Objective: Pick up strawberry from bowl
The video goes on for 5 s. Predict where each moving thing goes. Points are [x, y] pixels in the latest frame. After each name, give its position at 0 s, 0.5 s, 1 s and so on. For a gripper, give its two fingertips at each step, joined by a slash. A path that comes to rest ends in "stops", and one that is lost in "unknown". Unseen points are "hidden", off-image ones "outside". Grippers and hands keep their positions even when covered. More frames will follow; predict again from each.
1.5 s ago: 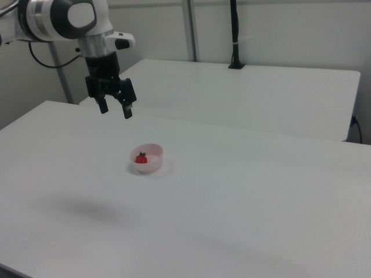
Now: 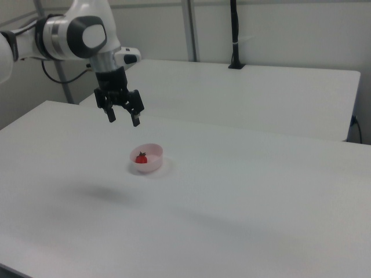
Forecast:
red strawberry: [141, 160] [141, 160] [141, 160] [141, 160] [141, 160] [143, 160] [144, 160] [145, 158] [152, 154] [176, 163] [197, 171]
gripper: [135, 125]/[113, 121] [146, 135]/[124, 132] [153, 141]/[130, 140] [157, 150]/[135, 152] [156, 154]/[136, 155] [154, 156]/[136, 158] [152, 160]/[137, 162] [150, 161]/[139, 162] [150, 150]/[138, 150] [173, 153]/[161, 154] [205, 173]/[192, 173]

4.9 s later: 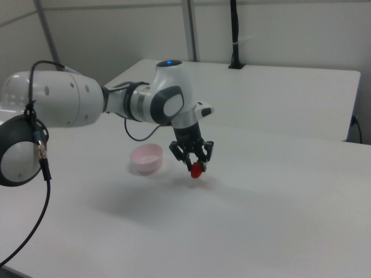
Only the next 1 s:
red strawberry: [197, 170] [203, 177] [206, 181]
gripper: [203, 170]/[190, 170] [215, 176]/[196, 176] [197, 146]/[172, 145]

